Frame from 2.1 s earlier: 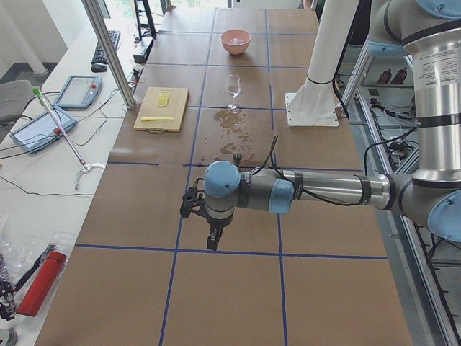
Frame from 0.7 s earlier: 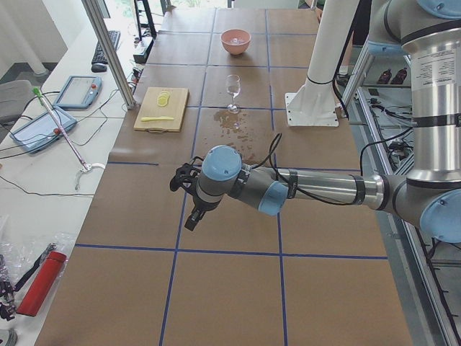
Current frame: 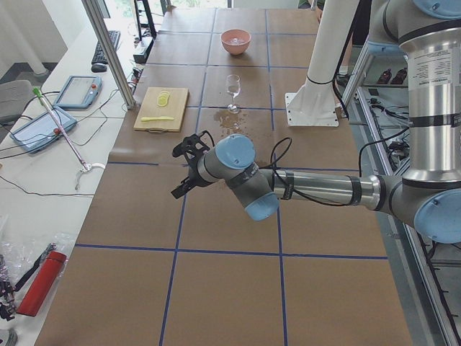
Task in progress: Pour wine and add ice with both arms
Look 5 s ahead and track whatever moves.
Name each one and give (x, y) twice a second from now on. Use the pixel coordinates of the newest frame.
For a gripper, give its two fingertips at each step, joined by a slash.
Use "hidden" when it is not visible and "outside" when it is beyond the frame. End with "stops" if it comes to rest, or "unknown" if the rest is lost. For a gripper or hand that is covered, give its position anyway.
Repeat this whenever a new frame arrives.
robot's left gripper: (176, 193)/(196, 177) (185, 162)/(200, 146) (199, 151)/(209, 134) (218, 152)/(224, 136) (228, 161)/(232, 146) (232, 169)/(236, 154) (235, 174)/(239, 160) stops

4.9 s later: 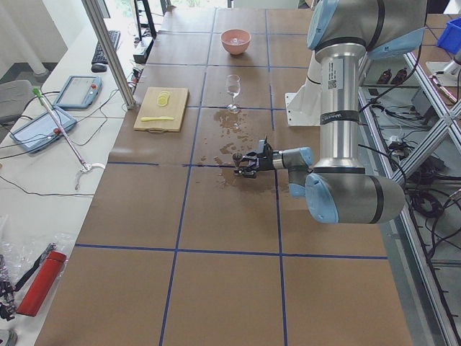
steel jigger: (237, 164) (237, 163) (236, 162) (240, 142) (243, 122) (245, 104) (242, 96) (239, 89) (237, 84) stops
robot's left gripper: (235, 171)/(237, 161) (234, 168)/(236, 163) (234, 166)/(235, 163) (234, 158)/(235, 154) (238, 132)/(240, 130) (240, 105)/(243, 104) (236, 91)/(240, 91) (235, 86)/(238, 85) stops

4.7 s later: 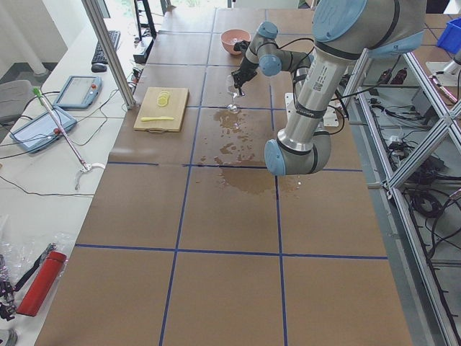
steel jigger: (238, 84) (240, 84) (240, 84) (241, 83) (242, 83) (242, 83) (242, 82) (242, 82) (242, 82) (236, 75) (231, 68)
robot's left gripper: (236, 88)/(239, 87) (237, 87)/(240, 86) (238, 86)/(241, 86) (237, 86)/(241, 86) (239, 86)/(242, 86) (240, 85)/(243, 85) (239, 83)/(242, 83) (239, 83)/(242, 84) (239, 83)/(242, 84) (237, 80)/(240, 81) (231, 69)/(235, 70)

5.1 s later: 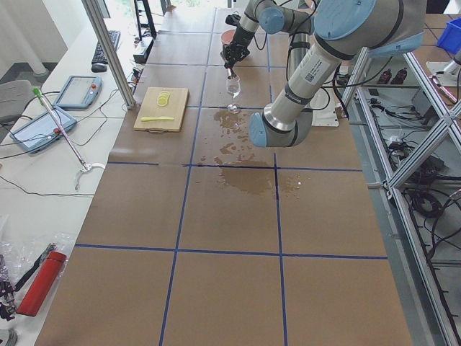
steel jigger: (229, 66) (222, 84) (216, 103) (213, 126) (210, 150) (218, 154) (226, 159) (234, 162) stops
robot's left gripper: (226, 69)/(230, 70) (214, 82)/(218, 82) (215, 109)/(218, 108) (206, 137)/(209, 135) (207, 153)/(209, 150) (220, 159)/(222, 156) (229, 165)/(231, 161) (232, 165)/(234, 162) (232, 165)/(234, 162) (232, 167)/(236, 160) (230, 168)/(237, 155)

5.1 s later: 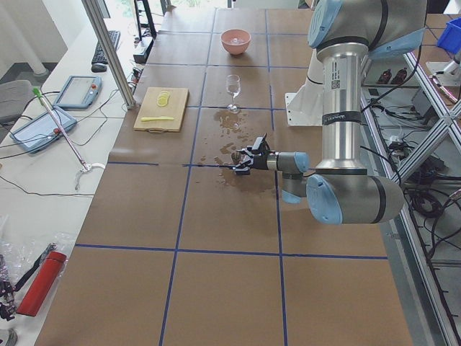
robot's left gripper: (229, 166)/(236, 152) (227, 158)/(234, 143) (225, 148)/(233, 134) (206, 145)/(217, 135) (175, 152)/(190, 147) (147, 172)/(165, 165) (149, 211)/(165, 197) (179, 244)/(191, 222) (202, 249)/(208, 223) (201, 244)/(208, 218) (198, 241)/(206, 215)
robot's right gripper: (235, 2)/outside (235, 2)/outside (235, 2)/outside (235, 2)/outside (235, 2)/outside (235, 2)/outside (235, 2)/outside (235, 2)/outside (235, 2)/outside (232, 4)/outside (231, 19)/(231, 13)

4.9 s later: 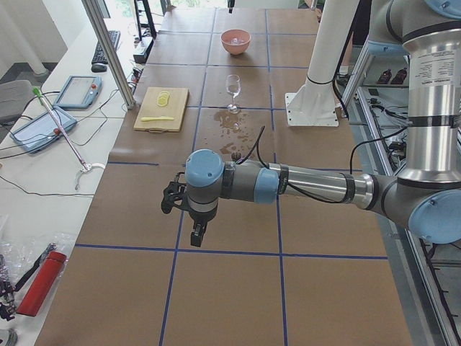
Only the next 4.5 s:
clear ice cube: (236, 41) (236, 41) (236, 41) (236, 41) (236, 41) (236, 41) (232, 40) (227, 39) (228, 49) (231, 60)
robot's right gripper: (231, 13)/(230, 8) (232, 29)/(232, 23) (235, 38)/(235, 34) (235, 42)/(236, 38) (236, 43)/(236, 39) (236, 42)/(236, 40) (234, 39)/(234, 37) (228, 40)/(227, 38) (228, 49)/(228, 47) (231, 61)/(231, 58)

